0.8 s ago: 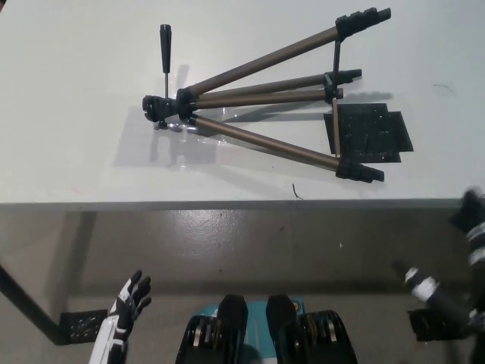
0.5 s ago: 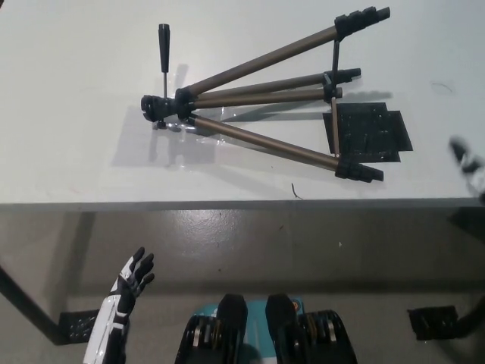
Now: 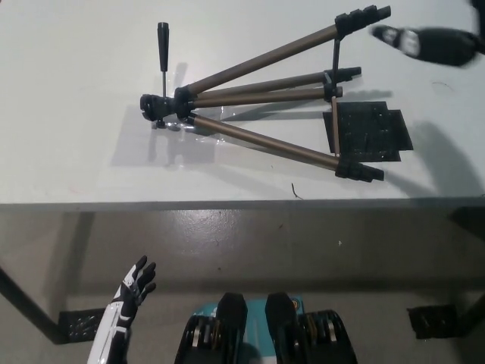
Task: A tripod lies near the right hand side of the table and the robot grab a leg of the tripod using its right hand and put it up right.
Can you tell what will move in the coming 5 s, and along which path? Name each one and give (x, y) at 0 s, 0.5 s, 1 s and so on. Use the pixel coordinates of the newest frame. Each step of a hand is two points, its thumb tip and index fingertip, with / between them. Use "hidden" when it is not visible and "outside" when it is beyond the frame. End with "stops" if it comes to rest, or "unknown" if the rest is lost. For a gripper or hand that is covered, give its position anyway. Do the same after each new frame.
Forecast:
bronze and black tripod: (267, 96) (268, 95) (275, 94) (281, 97) (275, 84) (276, 45) (272, 39) (275, 45) stops
left robot hand: (133, 283)/(145, 257) (133, 300)/(146, 274) (135, 306)/(147, 281) (135, 308)/(148, 283) (137, 310)/(150, 285) (146, 319)/(159, 294) (150, 324)/(164, 299) (152, 327)/(167, 301) (152, 328)/(168, 302) (154, 330)/(169, 304) (155, 333)/(170, 307)
right robot hand: (374, 30)/(458, 0) (297, 61)/(303, 1) (292, 62)/(279, 31) (301, 66)/(287, 51) (306, 61)/(295, 36) (315, 30)/(317, 10) (307, 44)/(307, 26) (309, 73)/(306, 54) (298, 88)/(326, 51) (285, 95)/(333, 33) (302, 108)/(358, 32)

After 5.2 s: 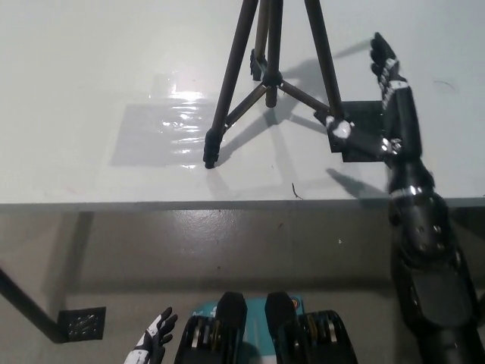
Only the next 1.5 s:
left robot hand: (155, 334)/(171, 308) (155, 332)/(170, 306) (150, 321)/(164, 296) (146, 307)/(161, 280)
right robot hand: (316, 114)/(377, 34) (336, 258)/(396, 172) (326, 340)/(374, 265) (327, 351)/(380, 274)

